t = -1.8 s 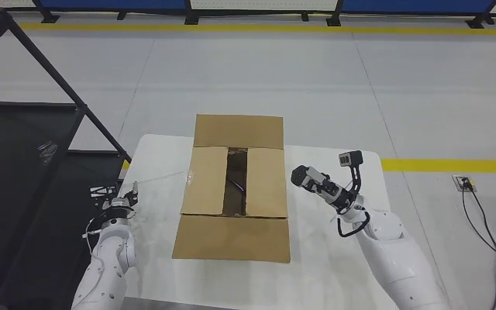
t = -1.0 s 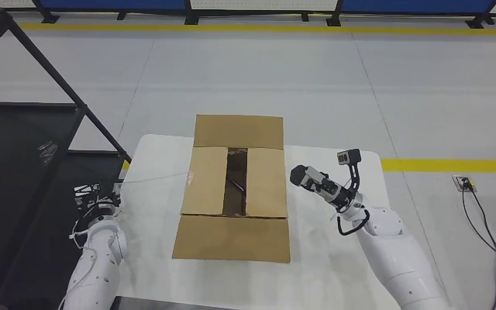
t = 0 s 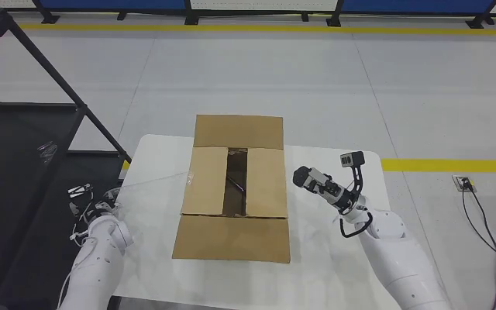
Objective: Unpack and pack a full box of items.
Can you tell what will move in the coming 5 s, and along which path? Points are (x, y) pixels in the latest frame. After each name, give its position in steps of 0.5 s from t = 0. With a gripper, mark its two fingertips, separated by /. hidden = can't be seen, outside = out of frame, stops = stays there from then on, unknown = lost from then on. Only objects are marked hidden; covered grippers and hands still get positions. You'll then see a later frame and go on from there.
robot's left gripper: (68, 210)/(112, 192) (54, 221)/(99, 198) (52, 213)/(94, 187) (80, 186)/(129, 176) (88, 194)/(139, 195) (69, 198)/(121, 188) (94, 191)/(139, 193) (131, 195)/(167, 221) (150, 192)/(186, 212) (142, 189)/(178, 201) (119, 189)/(156, 192)
robot's right gripper: (312, 170)/(295, 172) (310, 168)/(294, 171) (306, 167)/(290, 170) (266, 163)/(258, 172) (225, 166)/(237, 179) (208, 171)/(223, 185) (205, 160)/(214, 178) (186, 152)/(199, 167) (170, 154)/(183, 166) (166, 160)/(180, 170) (180, 158)/(191, 167)

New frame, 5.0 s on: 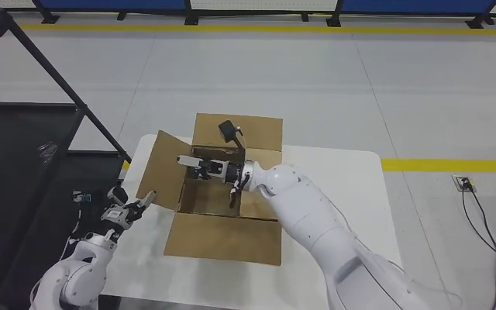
robot's left gripper: (119, 189)/(156, 192) (108, 197)/(148, 196) (103, 192)/(144, 191) (97, 171)/(148, 173) (168, 165)/(214, 181) (170, 165)/(216, 180) (206, 176)/(241, 186) (233, 194)/(257, 188) (245, 188)/(264, 182) (264, 180)/(283, 188) (289, 185)/(315, 197)
robot's right gripper: (180, 158)/(191, 167) (204, 153)/(205, 161) (223, 158)/(216, 162) (249, 168)/(239, 167) (311, 174)/(291, 168) (317, 178)/(297, 172) (328, 176)/(309, 169) (358, 180)/(334, 171) (364, 183)/(339, 174) (368, 184)/(341, 175) (399, 192)/(367, 180)

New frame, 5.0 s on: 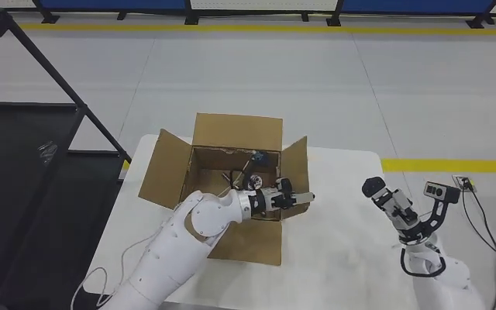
robot's left gripper: (289, 185)/(315, 197) (295, 196)/(326, 209) (294, 183)/(323, 194) (230, 151)/(251, 158) (152, 161)/(163, 163) (153, 161)/(163, 162) (129, 161)/(125, 156) (133, 169)/(129, 166) (136, 171)/(131, 167) stops
robot's right gripper: (399, 192)/(367, 180) (410, 197)/(376, 184) (409, 193)/(375, 180) (347, 182)/(336, 166) (271, 181)/(277, 166) (268, 186)/(273, 167) (223, 203)/(254, 177) (223, 196)/(254, 173) (224, 196)/(256, 174) (236, 196)/(268, 173) (241, 191)/(267, 175)

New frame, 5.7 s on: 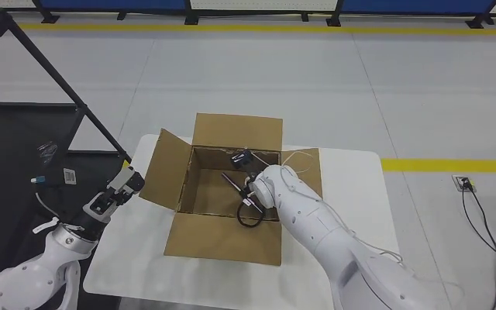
round silver metal part: (253, 183) hidden hidden hidden (248, 181) (240, 177) (237, 174) (234, 170) (280, 168) (325, 173) (349, 187)
robot's right gripper: (242, 189)/(263, 178) (240, 191)/(265, 177) (242, 190)/(264, 178) (241, 191)/(264, 179) (245, 187)/(258, 180) (230, 182)/(242, 173) (221, 173)/(233, 163) (225, 170)/(237, 159) (272, 166)/(289, 158) (322, 172)/(342, 171) (342, 186)/(360, 188)

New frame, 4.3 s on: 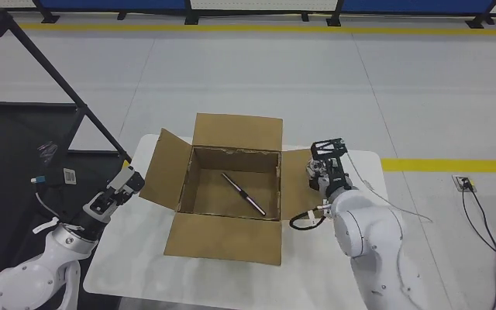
round silver metal part: (315, 167) (339, 181) (351, 191) (355, 198) (355, 198) (355, 198) hidden (355, 198) stops
robot's left gripper: (137, 174)/(129, 169) (137, 174)/(129, 169) (137, 174)/(129, 169) (137, 174)/(129, 169) (137, 174)/(129, 169) (137, 174)/(129, 169) (136, 174)/(128, 169) (118, 172)/(106, 165) (114, 174)/(99, 167) (115, 176)/(101, 170) (119, 180)/(106, 176)
robot's right gripper: (308, 169)/(327, 166) (340, 180)/(358, 182) (347, 193)/(364, 196) (348, 198)/(365, 201) (345, 197)/(366, 203) (340, 170)/(386, 181) (303, 145)/(355, 143) (235, 174)/(272, 148) (223, 197)/(251, 169) (231, 199)/(246, 187) (232, 198)/(247, 187)

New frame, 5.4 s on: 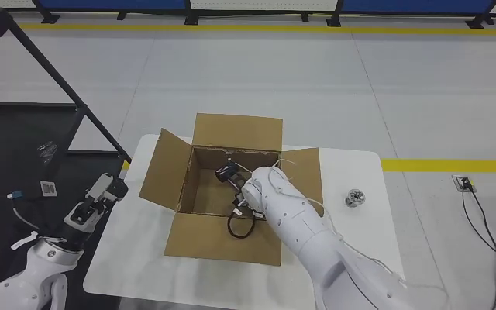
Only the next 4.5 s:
brown cardboard box: (231, 184) (231, 184) (231, 184) (231, 185) (231, 187) (232, 190) (233, 192) (237, 193) (242, 195) (242, 195)
shiny metal rod: (243, 195) (243, 195) (243, 195) (243, 195) (244, 196) (245, 198) (246, 200) (250, 202) (253, 204) (253, 204)
robot's left gripper: (119, 181)/(106, 176) (124, 179)/(112, 174) (131, 177)/(121, 172) (132, 177)/(122, 173) (131, 179)/(121, 176) (128, 181)/(117, 178) (132, 181)/(122, 178) (132, 180)/(122, 178) (128, 180)/(116, 176) (121, 179)/(107, 174)
robot's right gripper: (232, 204)/(248, 191) (235, 205)/(254, 190) (229, 193)/(248, 175) (220, 189)/(240, 169) (242, 207)/(266, 185) (244, 221)/(265, 193) (247, 229)/(273, 196) (256, 220)/(283, 193) (240, 212)/(265, 185) (241, 213)/(261, 193)

